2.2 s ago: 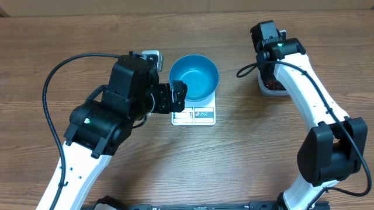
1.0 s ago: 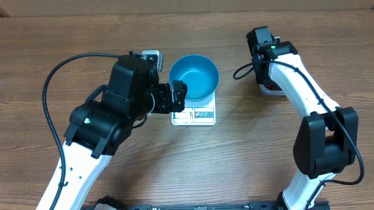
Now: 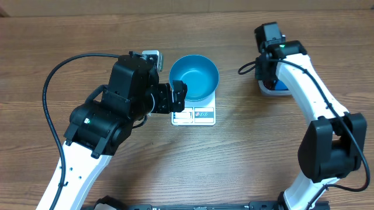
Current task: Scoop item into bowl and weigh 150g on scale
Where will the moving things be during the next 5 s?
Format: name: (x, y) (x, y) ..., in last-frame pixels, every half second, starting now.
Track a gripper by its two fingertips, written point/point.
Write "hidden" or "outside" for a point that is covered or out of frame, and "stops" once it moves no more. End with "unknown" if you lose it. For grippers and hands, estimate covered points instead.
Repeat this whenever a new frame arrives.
blue measuring scoop: (281, 83) (283, 81) (282, 81) (280, 81) (281, 80) (282, 79) (283, 79) (284, 78) (285, 78) stops
robot's right gripper: (275, 73)/(275, 73) (280, 73)/(280, 73) (277, 73)/(277, 73) (276, 74)/(276, 74) (280, 75)/(280, 75) (284, 78)/(284, 78) (283, 78)/(283, 78) (286, 78)/(286, 78) (289, 79)/(289, 79) (293, 79)/(293, 79) (296, 78)/(296, 78)

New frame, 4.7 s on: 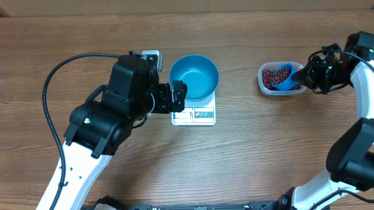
blue measuring scoop: (287, 78) (287, 76) (285, 72) (282, 64) (279, 55) (279, 55) (279, 55) (279, 56) (279, 58) stops
robot's left gripper: (153, 87)/(186, 88) (153, 87)/(186, 88) (153, 87)/(186, 88) (153, 87)/(186, 88) (153, 87)/(186, 88) (153, 87)/(186, 88) (154, 88)/(186, 89) (161, 99)/(180, 105) (185, 109)/(185, 109) (185, 109)/(185, 109) (194, 110)/(194, 111)
robot's right gripper: (293, 78)/(293, 78) (298, 78)/(298, 78) (297, 75)/(297, 75) (293, 65)/(293, 65) (292, 60)/(292, 60) (292, 61)/(292, 61) (292, 61)/(292, 61) (292, 61)/(292, 61) stops

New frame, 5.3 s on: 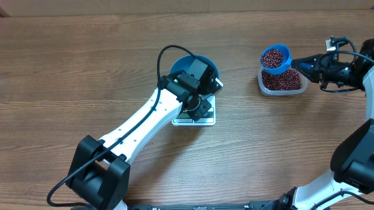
robot's left gripper: (199, 106)/(199, 106) (204, 119)/(204, 119) (202, 124)/(202, 124) (202, 124)/(202, 124) (198, 121)/(199, 121) (195, 118)/(195, 118) (197, 115)/(197, 115) (197, 115)/(198, 116) (198, 115)/(198, 115) stops

